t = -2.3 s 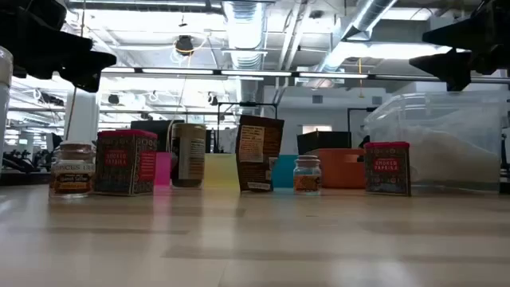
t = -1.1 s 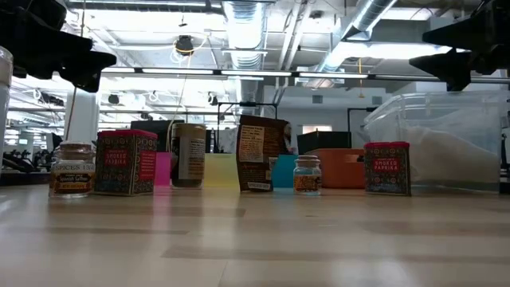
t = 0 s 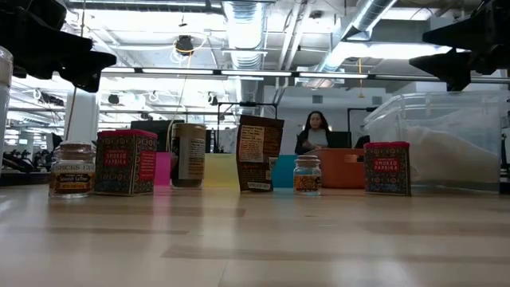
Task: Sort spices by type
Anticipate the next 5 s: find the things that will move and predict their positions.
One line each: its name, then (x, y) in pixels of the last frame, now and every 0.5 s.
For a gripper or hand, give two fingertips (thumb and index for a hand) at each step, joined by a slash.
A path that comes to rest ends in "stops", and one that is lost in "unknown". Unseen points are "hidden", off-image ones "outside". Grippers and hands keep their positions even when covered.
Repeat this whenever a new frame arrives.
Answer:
gold-lidded spice jar: (188, 155) (188, 155) (188, 155) (188, 155) (188, 155) (188, 155) (188, 155) (188, 155) (188, 155) (188, 155) (198, 148)
hand on the left: (316, 146)/(318, 148) (314, 142)/(315, 146) (310, 134)/(311, 139) (316, 126)/(317, 131) (303, 116)/(302, 121) (296, 110)/(293, 114) (334, 102)/(337, 106) outside outside (403, 89)/(410, 92) outside
hand on the right: outside (330, 143)/(327, 147) (335, 136)/(331, 139) (339, 126)/(335, 130) (334, 112)/(330, 117) (334, 100)/(329, 106) outside outside outside (448, 83)/(441, 87) outside
robot's left gripper: (112, 59)/(92, 48) (112, 59)/(92, 48) (114, 64)/(98, 46) (124, 69)/(117, 52) (156, 72)/(159, 65) (199, 96)/(205, 90) (206, 117)/(212, 114) (201, 127)/(206, 123) (197, 127)/(201, 125) (194, 147)/(194, 147) (189, 148)/(188, 148)
robot's right gripper: (423, 37)/(409, 61) (423, 37)/(409, 61) (417, 37)/(406, 61) (410, 35)/(401, 62) (379, 56)/(375, 74) (374, 68)/(369, 85) (382, 66)/(372, 84) stops

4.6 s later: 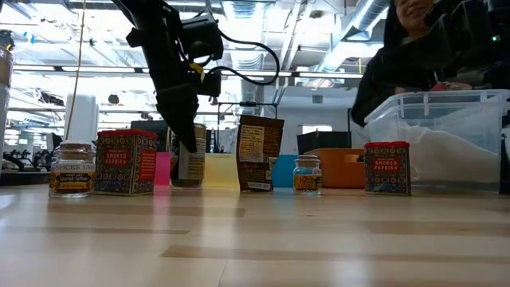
gold-lidded spice jar: (188, 155) (201, 146) (214, 136) (226, 127) (205, 123) (185, 137) (175, 153) (171, 159) stops
robot's left gripper: (193, 150)/(193, 151) (192, 137)/(191, 136) (221, 108)/(226, 106) (227, 123)/(234, 121) (214, 114)/(222, 113) (178, 138)/(187, 140) (172, 148)/(185, 151) (191, 119)/(202, 119) (175, 77)/(167, 48) (117, 60)/(70, 8) (48, 64)/outside
robot's right gripper: (380, 64)/(372, 83) (380, 63)/(372, 83) (380, 63)/(372, 82) (376, 64)/(369, 83) (373, 70)/(367, 87) (375, 69)/(368, 87) (376, 66)/(368, 85) (375, 67)/(368, 85) (376, 68)/(369, 86) (370, 72)/(367, 89) (367, 74)/(366, 90)

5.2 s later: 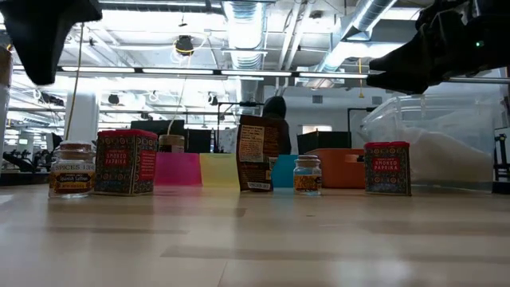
gold-lidded spice jar: (2, 120) hidden hidden hidden hidden hidden hidden hidden hidden (160, 84) (186, 116)
hand on the left: outside outside outside outside outside outside outside outside outside (291, 138)/(292, 142) (313, 123)/(316, 126)
robot's left gripper: (39, 84)/outside (8, 102)/outside (38, 107)/outside (34, 104)/outside outside outside outside outside (43, 89)/outside (160, 89)/(144, 79) (178, 112)/(175, 110)

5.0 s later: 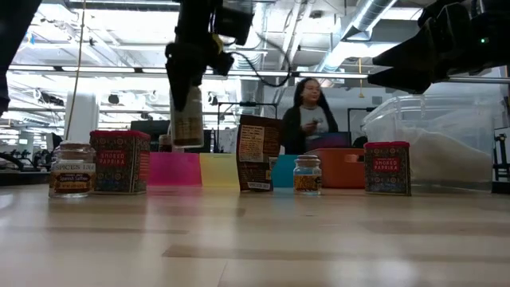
gold-lidded spice jar: (186, 116) (182, 124) (182, 127) (181, 131) (173, 140) (173, 143) (164, 158) stops
hand on the left: (313, 123)/(316, 126) (334, 130)/(339, 134) outside outside outside outside outside outside outside outside outside
robot's left gripper: (178, 112)/(175, 110) (173, 119)/(171, 117) (174, 122)/(174, 121) (176, 125)/(174, 123) (169, 133)/(163, 133) (169, 132)/(165, 134) (181, 121)/(175, 125) (218, 112)/(207, 115) (253, 109)/(242, 112) (296, 84)/(293, 87) (293, 82)/(292, 78)
robot's right gripper: (371, 70)/(367, 88) (367, 72)/(366, 89) (370, 68)/(367, 88) (373, 65)/(368, 86) (373, 64)/(368, 85) (373, 64)/(367, 83) (366, 65)/(363, 78) (380, 49)/(379, 57) outside/(410, 22) outside/(495, 6) outside

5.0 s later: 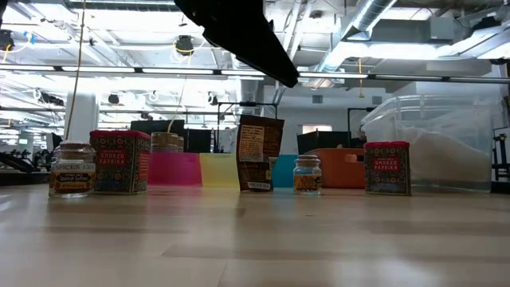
gold-lidded spice jar: hidden hidden hidden (399, 116) (337, 126) (294, 149) (285, 154) stops
robot's left gripper: (293, 82)/(292, 78) (286, 84)/(290, 75) (271, 85)/(273, 76) (246, 104)/(238, 109) (205, 92)/(198, 91) (212, 104)/(208, 102) (229, 76)/(226, 65) (274, 75)/(273, 68) (293, 104)/(294, 96) (297, 106)/(297, 92) (295, 130)/(291, 125)
robot's right gripper: outside outside outside (477, 127)/(405, 126) (347, 140)/(317, 135) (320, 145)/(292, 137) (317, 111)/(301, 111) (325, 72)/(328, 77) (346, 24)/(354, 31) (359, 15)/(368, 27) (358, 15)/(367, 27)

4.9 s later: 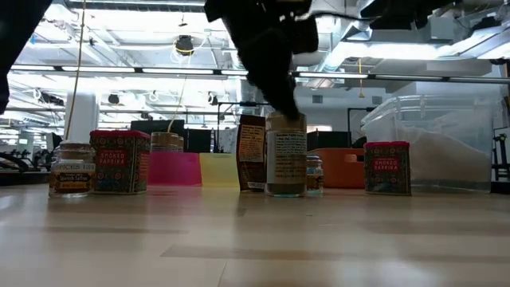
gold-lidded spice jar: (285, 154) (285, 154) (273, 140) (266, 81) (237, 98) (211, 122) (185, 147) (181, 157) stops
robot's left gripper: (296, 124)/(293, 117) (297, 140)/(292, 138) (285, 126)/(283, 121) (273, 70)/(275, 68) (241, 88)/(246, 92) (205, 115)/(211, 120) (191, 136)/(197, 143) (205, 119)/(213, 126) (254, 95)/(266, 97) (260, 100)/(276, 99) (255, 121)/(266, 131)
robot's right gripper: (359, 15)/(368, 27) (356, 16)/(365, 28) (356, 16)/(366, 28) (352, 17)/(361, 29) (352, 16)/(360, 27) (349, 16)/(358, 27) (349, 16)/(358, 27) (349, 16)/(358, 27) (347, 14)/(357, 26) stops

